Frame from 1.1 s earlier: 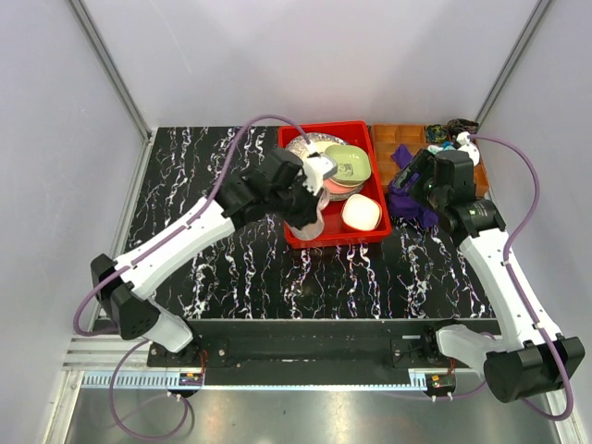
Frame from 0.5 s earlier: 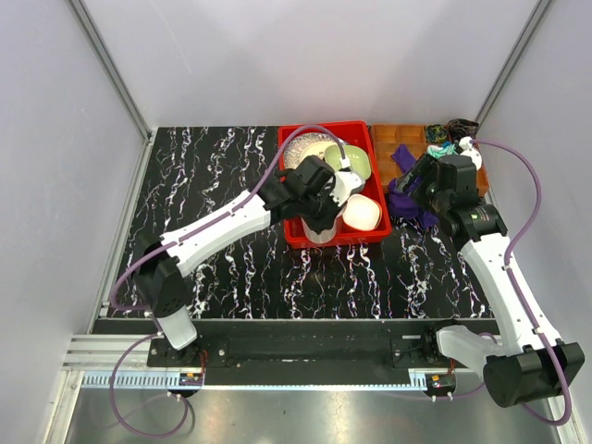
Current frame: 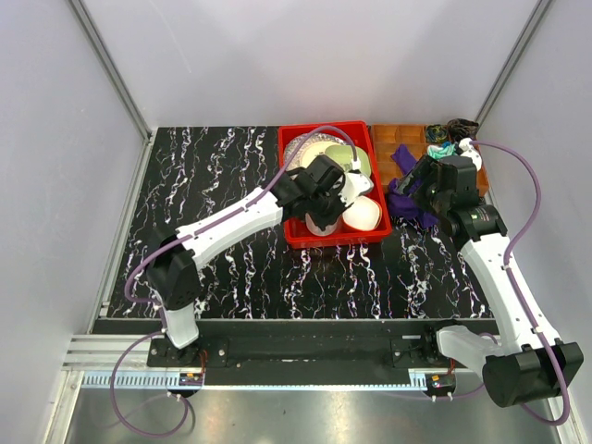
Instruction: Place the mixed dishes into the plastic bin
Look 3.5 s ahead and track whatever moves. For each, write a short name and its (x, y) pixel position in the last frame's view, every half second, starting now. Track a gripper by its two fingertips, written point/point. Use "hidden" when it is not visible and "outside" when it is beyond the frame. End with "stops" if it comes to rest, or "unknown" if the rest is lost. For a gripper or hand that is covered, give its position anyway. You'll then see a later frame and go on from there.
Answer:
robot's left gripper: (333, 219)/(333, 220) (329, 218)/(330, 219) (326, 224)/(327, 225) (326, 224)/(327, 226) (322, 227)/(324, 231) (319, 220)/(325, 230) (314, 195)/(325, 212) (273, 175)/(305, 192)
robot's right gripper: (400, 182)/(422, 197) (398, 186)/(421, 200) (396, 189)/(419, 203) (397, 189)/(419, 203) (396, 189)/(418, 203) (395, 190)/(417, 204) (395, 192)/(417, 206) (394, 194)/(422, 209)

